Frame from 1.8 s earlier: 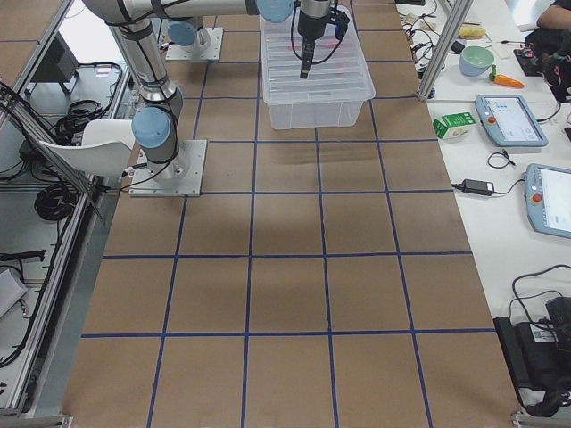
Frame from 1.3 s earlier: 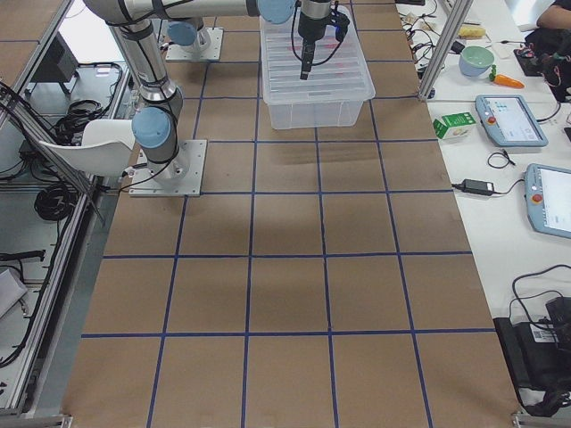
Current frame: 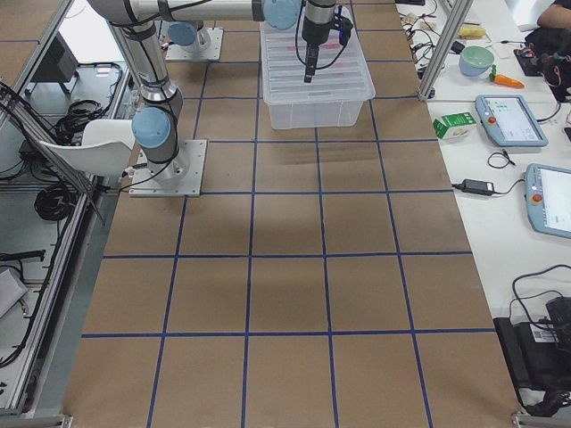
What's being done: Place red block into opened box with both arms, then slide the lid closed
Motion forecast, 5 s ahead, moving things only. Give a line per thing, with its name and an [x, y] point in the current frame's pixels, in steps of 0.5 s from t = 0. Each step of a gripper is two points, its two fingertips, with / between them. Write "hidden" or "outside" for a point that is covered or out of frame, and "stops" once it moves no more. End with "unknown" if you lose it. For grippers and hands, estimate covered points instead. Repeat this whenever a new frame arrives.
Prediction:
clear plastic box lid: [312, 52] [312, 52] [312, 52] [312, 52] [312, 52] [313, 54] [313, 58] [314, 63] [315, 69] [316, 74] [317, 80]
robot's right gripper: [309, 64]/[308, 82] [319, 76]/[319, 94] [328, 88]/[327, 106] [331, 93]/[331, 111] [332, 96]/[332, 114] [332, 100]/[332, 118] [334, 105]/[334, 123] [336, 111]/[335, 129] [337, 118]/[337, 136] [338, 124]/[338, 142] [339, 132]/[339, 150]

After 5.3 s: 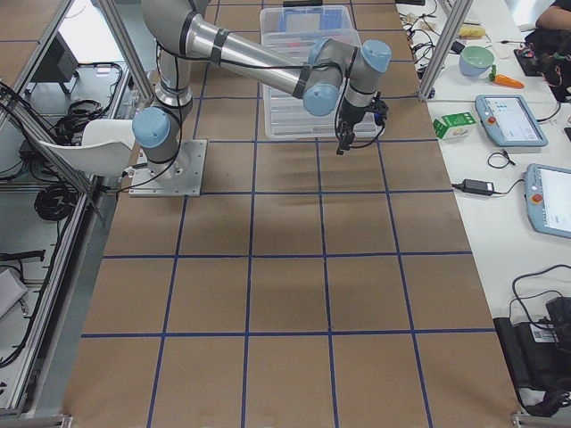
robot's left gripper: outside outside outside outside outside/[305, 4] [310, 11]/[307, 17] [309, 18]/[307, 23] [312, 11]/[311, 13] outside outside [310, 10]/[310, 13]
robot's right gripper: [338, 135]/[339, 154] [338, 137]/[339, 155] [339, 135]/[340, 153] [342, 126]/[343, 144] [336, 107]/[337, 126] [328, 102]/[329, 120] [326, 101]/[326, 120] [322, 96]/[322, 115] [320, 88]/[320, 108] stops

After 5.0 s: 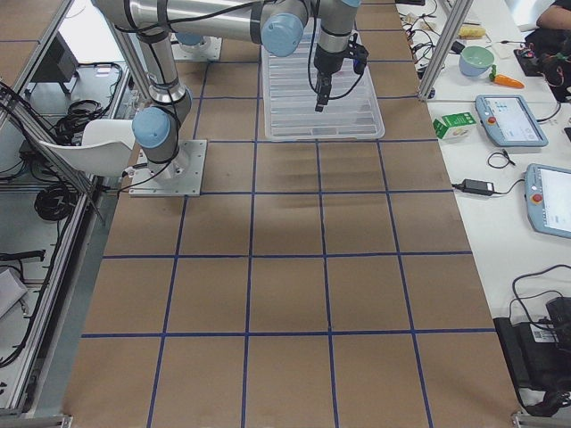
robot's left gripper: [310, 12]/[310, 15] [306, 30]/[305, 33] [306, 38]/[306, 41] [306, 43]/[306, 47] [306, 44]/[306, 49] [311, 35]/[310, 43] [317, 10]/[316, 19] outside outside stops
robot's right gripper: [319, 91]/[318, 111] [319, 93]/[319, 112] [320, 93]/[319, 113] [320, 94]/[319, 113] [321, 95]/[320, 115] [325, 103]/[325, 123] [333, 126]/[335, 147] [338, 140]/[341, 162] [333, 144]/[336, 166] stops

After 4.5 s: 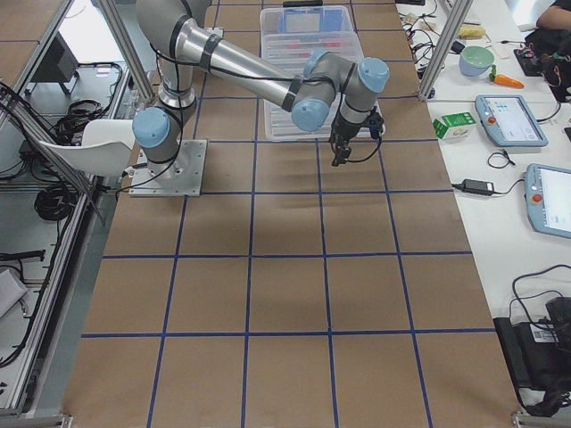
clear plastic box lid: [318, 84] [317, 81] [316, 78] [315, 73] [314, 65] [313, 58] [312, 52] stops
robot's right gripper: [331, 143]/[334, 165] [332, 141]/[334, 163] [332, 136]/[335, 158] [333, 129]/[335, 150] [333, 122]/[335, 142] [331, 110]/[332, 129] [330, 106]/[331, 125] [335, 97]/[336, 116] [322, 71]/[322, 90] [308, 59]/[306, 77] [302, 61]/[299, 79]

